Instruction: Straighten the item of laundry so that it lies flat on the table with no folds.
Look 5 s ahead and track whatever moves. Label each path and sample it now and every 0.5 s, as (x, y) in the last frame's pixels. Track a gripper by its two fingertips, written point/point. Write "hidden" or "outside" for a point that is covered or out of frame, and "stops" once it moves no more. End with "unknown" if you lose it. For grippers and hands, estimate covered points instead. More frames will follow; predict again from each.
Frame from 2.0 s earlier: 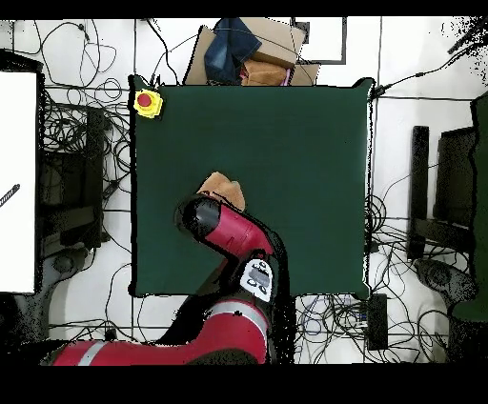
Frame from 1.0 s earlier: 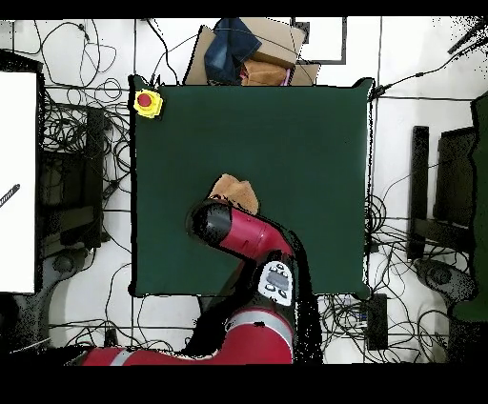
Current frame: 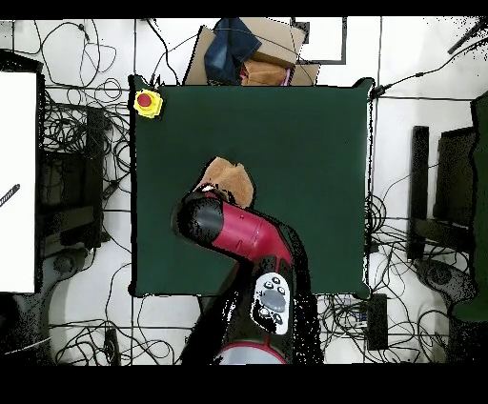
tan towel: (223, 194) (225, 195) (230, 187) (236, 182) (245, 198) (247, 209) stops
gripper: (223, 197)/(225, 199) (225, 198)/(227, 199) (227, 189)/(229, 190) (234, 188)/(236, 189) (247, 203)/(249, 205) (245, 213)/(247, 214) (241, 215)/(243, 217) (234, 212)/(245, 220) (230, 213)/(241, 220) (216, 216)/(229, 223) (217, 205)/(230, 212)

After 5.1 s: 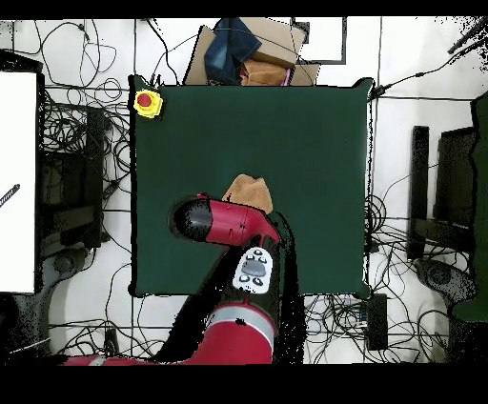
gripper: (223, 190)/(236, 197) (236, 180)/(247, 187) (230, 178)/(241, 184) (218, 169)/(229, 174) (213, 176)/(224, 180) (219, 169)/(231, 174) (232, 159)/(244, 163) (237, 161)/(249, 163) (246, 176)/(257, 178) (259, 185)/(270, 188) (259, 185)/(269, 189)

